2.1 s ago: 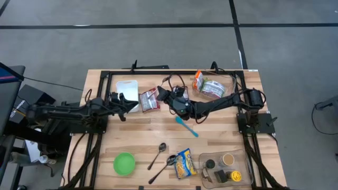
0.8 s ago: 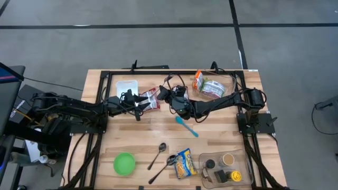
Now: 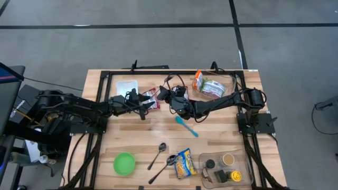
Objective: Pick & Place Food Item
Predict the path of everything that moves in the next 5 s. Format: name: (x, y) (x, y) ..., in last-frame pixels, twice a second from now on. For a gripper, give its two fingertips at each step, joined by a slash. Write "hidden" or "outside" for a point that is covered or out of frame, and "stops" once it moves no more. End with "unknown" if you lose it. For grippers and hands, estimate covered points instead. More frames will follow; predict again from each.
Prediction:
silver metal spoon: (161, 85) (163, 87) (163, 87) (163, 87) (163, 88) (163, 88) (157, 81) (146, 81) (139, 87) (139, 88) (134, 83)
robot's left gripper: (153, 97)/(155, 102) (152, 96)/(154, 99) (153, 96)/(154, 99) (153, 97)/(153, 98) (153, 97)/(153, 98) (153, 96)/(153, 97) (147, 92)/(147, 93) (137, 92)/(137, 92) (131, 97)/(131, 97) (132, 98)/(132, 98) (126, 95)/(126, 95)
robot's right gripper: (161, 86)/(161, 86) (161, 88)/(161, 88) (161, 88)/(161, 88) (161, 88)/(161, 88) (160, 88)/(161, 88) (158, 89)/(161, 90) (157, 91)/(160, 92) (157, 92)/(161, 92) (169, 76)/(173, 75) (177, 75)/(181, 74) (177, 74)/(181, 73)

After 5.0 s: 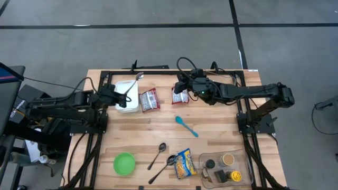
silver metal spoon: (134, 83) (125, 87) (126, 92) (127, 95) (128, 96) stops
robot's left gripper: (126, 95)/(126, 95) (116, 98)/(116, 98) (117, 102)/(118, 102) (119, 104)/(119, 104) (121, 105)/(121, 105) (120, 105)/(122, 105) (120, 106)/(123, 107) (122, 102)/(125, 102) (135, 90)/(135, 91) (141, 96)/(141, 96) (146, 114)/(146, 114)
robot's right gripper: (177, 74)/(181, 73) (178, 74)/(181, 73) (177, 75)/(180, 74) (177, 76)/(180, 75) (177, 76)/(180, 75) (177, 76)/(180, 75) (177, 76)/(180, 75) (177, 76)/(180, 75) (177, 76)/(180, 75) (176, 85)/(179, 82) (185, 101)/(188, 100)

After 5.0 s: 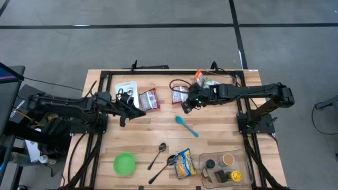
teal plastic spoon: (186, 126) (186, 126) (186, 126) (186, 126) (186, 126) (187, 126) (187, 127) (187, 126) (183, 107) (178, 85) (172, 80)
robot's left gripper: (146, 114)/(146, 114) (147, 118)/(147, 118) (147, 118)/(147, 118) (147, 118)/(147, 118) (147, 118)/(147, 118) (147, 118)/(147, 118) (147, 118)/(147, 118) (147, 118)/(147, 118) (147, 118)/(147, 118) (148, 113)/(148, 113) (148, 99)/(148, 99)
robot's right gripper: (185, 101)/(188, 100) (189, 113)/(192, 111) (188, 128)/(191, 125) (186, 128)/(188, 125) (186, 128)/(189, 125) (187, 129)/(188, 127) (187, 128)/(188, 128) (187, 127)/(187, 127) (184, 116)/(184, 116) (178, 87)/(178, 87) (168, 80)/(168, 80)

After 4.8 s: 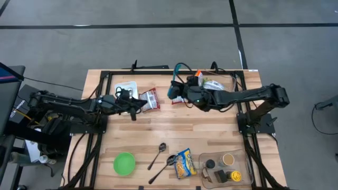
teal plastic spoon: (174, 80) (167, 81) (163, 83) (163, 85) (163, 86) (163, 87) stops
robot's left gripper: (148, 101)/(148, 101) (150, 102)/(150, 102) (153, 101)/(153, 101) (156, 101)/(157, 103) (159, 100)/(161, 102) (158, 100)/(160, 103) (159, 98)/(161, 102) (161, 99)/(163, 103) stops
robot's right gripper: (172, 82)/(173, 81) (163, 80)/(163, 80) (162, 84)/(162, 84) (161, 86)/(162, 86) (161, 87)/(162, 87) (161, 88)/(162, 88) (162, 89)/(162, 89) (161, 91)/(162, 90) stops

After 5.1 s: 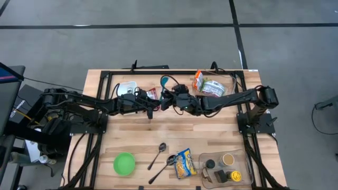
teal plastic spoon: (163, 90) (158, 86) (145, 81) (139, 85) (133, 89) (130, 90) (130, 93) (130, 94) (130, 96) (131, 99) (131, 99)
robot's left gripper: (162, 102)/(162, 102) (159, 98)/(159, 99) (146, 93)/(146, 93) (136, 94)/(137, 95) (127, 101)/(128, 101) (124, 103)/(124, 103) (123, 106)/(124, 106) (120, 107)/(121, 107) (121, 107)/(122, 108) (121, 107)/(123, 107) (124, 104)/(127, 105)

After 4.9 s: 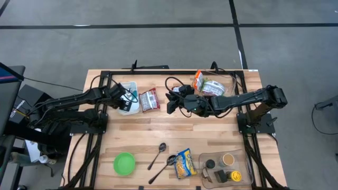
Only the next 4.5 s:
robot's left gripper: (123, 105)/(125, 106) (130, 98)/(132, 99) (137, 90)/(138, 91) (138, 94)/(137, 96) stops
robot's right gripper: (166, 94)/(169, 92) (166, 94)/(169, 92) (166, 93)/(169, 92) (170, 96)/(173, 94) (175, 119)/(178, 117) (190, 136)/(192, 134) (186, 139)/(188, 136) (187, 134)/(188, 131) (191, 139)/(191, 137) (191, 145)/(191, 143)

